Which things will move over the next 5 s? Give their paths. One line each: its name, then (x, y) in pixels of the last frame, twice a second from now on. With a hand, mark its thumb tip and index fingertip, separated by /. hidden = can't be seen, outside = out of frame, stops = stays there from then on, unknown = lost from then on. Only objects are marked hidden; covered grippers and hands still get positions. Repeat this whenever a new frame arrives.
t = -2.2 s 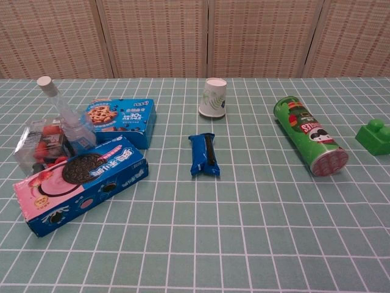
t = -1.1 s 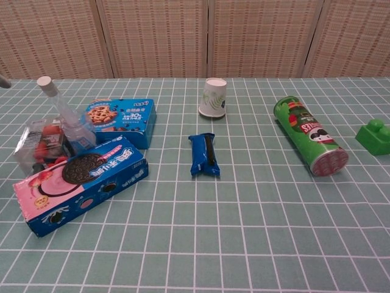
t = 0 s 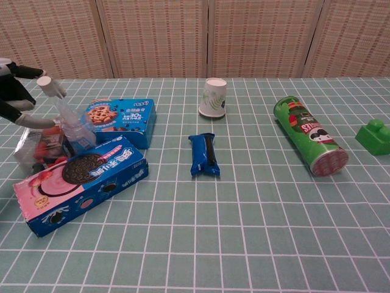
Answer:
clear test tube with white stopper: (64, 112) (64, 112) (66, 112) (66, 112) (66, 112) (65, 110) (66, 102) (53, 77) (22, 58) (2, 57) (0, 64)
left robot hand: (54, 124)/(65, 95) (69, 117)/(74, 96) (80, 116)/(81, 97) (85, 116)/(81, 100) (84, 110)/(79, 102) (82, 102)/(78, 101) (83, 94)/(78, 94) (70, 63)/(63, 62) (39, 34)/(31, 32) outside outside

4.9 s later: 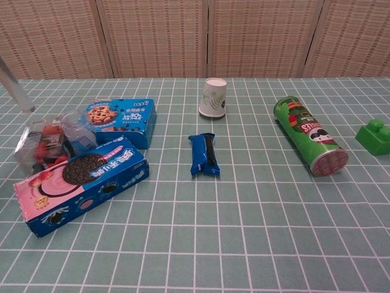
clear test tube with white stopper: (0, 64) hidden (7, 99) hidden (8, 107) (2, 98) (13, 48) (43, 52) (48, 55) (46, 60) (55, 79)
left robot hand: outside outside outside outside outside outside outside (49, 13)/(41, 11) (59, 24)/(51, 23) (60, 38)/(52, 37) (68, 57)/(61, 56)

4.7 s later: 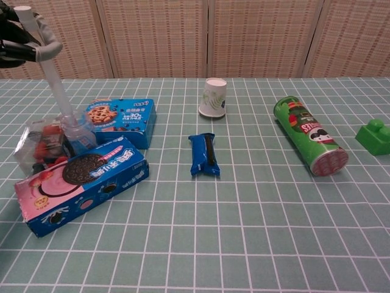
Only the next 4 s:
clear test tube with white stopper: (49, 70) (58, 86) (66, 96) (68, 104) (66, 110) (62, 111) stops
left robot hand: (62, 46)/(54, 45) (72, 65)/(65, 64) (82, 79)/(75, 78) (84, 90)/(78, 89) (85, 112)/(87, 84) (60, 113)/(63, 80) (44, 114)/(49, 77) outside outside

